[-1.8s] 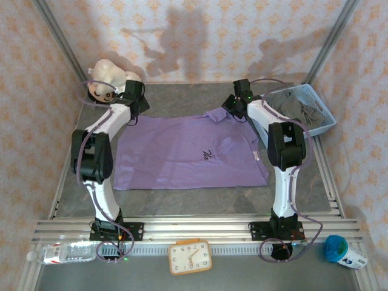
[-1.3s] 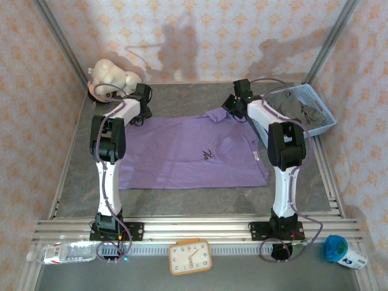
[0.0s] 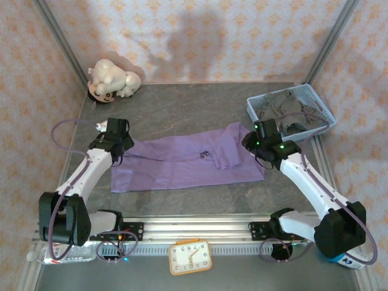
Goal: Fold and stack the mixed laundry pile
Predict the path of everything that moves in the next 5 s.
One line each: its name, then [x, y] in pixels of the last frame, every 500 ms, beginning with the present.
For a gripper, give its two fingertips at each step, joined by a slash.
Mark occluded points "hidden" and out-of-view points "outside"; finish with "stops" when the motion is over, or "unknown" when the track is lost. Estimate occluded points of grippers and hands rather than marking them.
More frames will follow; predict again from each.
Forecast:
purple T-shirt: [190, 161] [190, 161] [190, 161] [190, 160] [189, 160] [189, 156] [188, 153] stops
robot's left gripper: [111, 148]/[125, 140] [135, 140]/[146, 134] [136, 146]/[146, 142] [133, 148]/[142, 143] [141, 143]/[153, 139] [145, 142]/[157, 137] [160, 134]/[174, 129] [203, 162]/[216, 159] [215, 157]/[219, 156] [210, 147]/[210, 147] [203, 144]/[203, 144]
robot's right gripper: [247, 141]/[253, 146] [234, 126]/[242, 131] [236, 123]/[237, 124] [246, 121]/[250, 123] [224, 129]/[230, 132] [228, 133]/[236, 138] [237, 126]/[248, 132] [252, 147]/[263, 153] [248, 152]/[258, 158] [239, 151]/[247, 157] [229, 154]/[236, 158]

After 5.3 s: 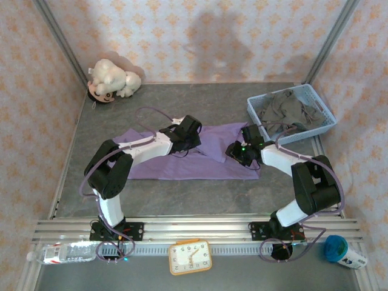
purple T-shirt: [188, 153] [188, 153] [188, 153] [187, 153] [187, 153] [185, 148] [185, 145] [192, 145] [199, 144] [205, 144] [205, 144]
robot's left gripper: [193, 141]/[193, 141] [193, 141]/[193, 141] [196, 144]/[196, 144] [200, 164]/[205, 163] [177, 141]/[188, 138] [158, 148]/[168, 145] [173, 150]/[181, 146] [161, 138]/[161, 138] [165, 151]/[165, 151] [195, 157]/[195, 156] [181, 113]/[182, 113]
robot's right gripper: [228, 153]/[235, 158] [221, 155]/[225, 157] [234, 146]/[234, 146] [241, 163]/[246, 167] [232, 149]/[238, 153] [219, 145]/[225, 148] [217, 112]/[224, 116] [215, 119]/[222, 122] [208, 116]/[214, 120] [200, 107]/[208, 111] [212, 118]/[221, 121]

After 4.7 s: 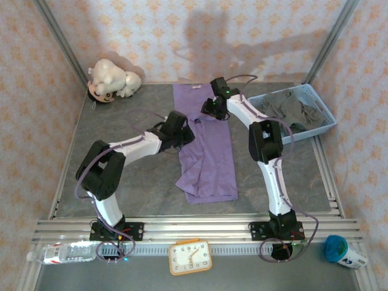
robot's left gripper: [191, 137]/[192, 137] [184, 115]/[185, 115] [182, 114]/[182, 114] [182, 114]/[182, 114] [182, 114]/[182, 114] [181, 113]/[181, 113] stops
robot's right gripper: [204, 112]/[212, 116] [202, 140]/[211, 141] [176, 180]/[185, 176] [172, 184]/[178, 179] [180, 181]/[180, 181] [211, 176]/[211, 176] [201, 175]/[208, 174] [185, 191]/[190, 189] [176, 193]/[176, 193] [174, 194]/[181, 190] [174, 193]/[175, 193]

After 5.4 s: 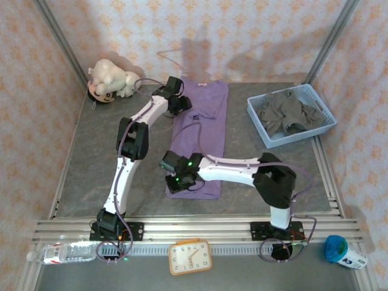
purple T-shirt: [198, 141] [197, 141] [196, 141] [196, 141] [197, 131] [198, 120] [199, 117] [199, 117] [198, 123] [196, 133] [194, 140]
robot's left gripper: [181, 110]/[188, 107] [172, 111]/[189, 104] [160, 161]/[178, 156] [164, 191]/[175, 189] [175, 187]/[175, 187] [177, 138]/[177, 138] [174, 119]/[184, 115] [175, 126]/[189, 121] [182, 144]/[189, 142] [177, 164]/[189, 158] [158, 171]/[176, 164]
robot's right gripper: [173, 188]/[176, 187] [202, 164]/[218, 165] [216, 180]/[231, 184] [210, 186]/[220, 190] [213, 186]/[213, 186] [216, 140]/[216, 140] [216, 112]/[224, 118] [213, 117]/[221, 122] [215, 143]/[218, 145] [215, 163]/[220, 166] [213, 173]/[221, 175]

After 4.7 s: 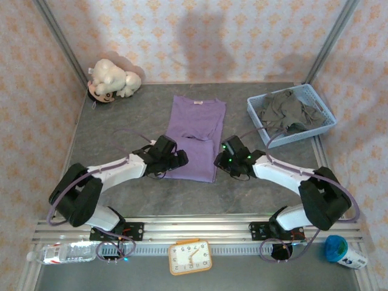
purple T-shirt: [195, 140] [194, 140] [193, 140] [194, 139] [196, 145] [199, 139] [200, 125] [200, 124] [199, 125] [200, 126] [191, 139]
robot's left gripper: [165, 167]/[184, 159] [153, 178]/[170, 172] [155, 175]/[161, 173] [166, 175]/[168, 174] [168, 178]/[168, 178] [168, 161]/[168, 161] [172, 115]/[172, 115] [169, 102]/[187, 95] [182, 113]/[186, 112] [181, 128]/[185, 126] [167, 120]/[181, 118]
robot's right gripper: [218, 163]/[225, 167] [207, 176]/[216, 178] [210, 174]/[211, 174] [214, 172]/[214, 172] [218, 177]/[218, 177] [217, 166]/[217, 166] [222, 120]/[222, 120] [222, 92]/[233, 104] [208, 110]/[210, 112] [213, 123]/[215, 125] [192, 145]/[201, 151]

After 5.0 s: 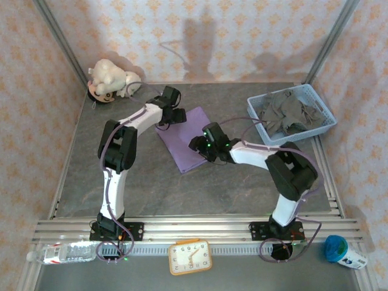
purple T-shirt: [191, 139] [191, 139] [170, 142] [150, 145] [133, 148] [132, 148] [117, 151] [98, 154] stops
grey-green garment: [290, 113] [290, 113] [290, 113] [290, 113] [290, 113] [290, 113] [290, 113] [290, 113] [289, 113] [284, 99] [253, 104]
robot's left gripper: [167, 121]/[181, 118] [172, 125]/[188, 121] [188, 136]/[205, 129] [149, 146]/[167, 142] [112, 149]/[129, 139] [154, 137]/[164, 129] [140, 152]/[150, 142] [115, 157]/[130, 143] [138, 142]/[154, 130] [145, 137]/[161, 124] [149, 137]/[164, 125]
robot's right gripper: [192, 146]/[201, 152] [229, 119]/[247, 130] [232, 129]/[252, 138] [236, 130]/[256, 139] [236, 129]/[256, 138] [239, 124]/[259, 132] [267, 109]/[285, 121] [279, 107]/[295, 119] [287, 116]/[287, 116] [306, 63]/[306, 63] [286, 25]/[286, 25]

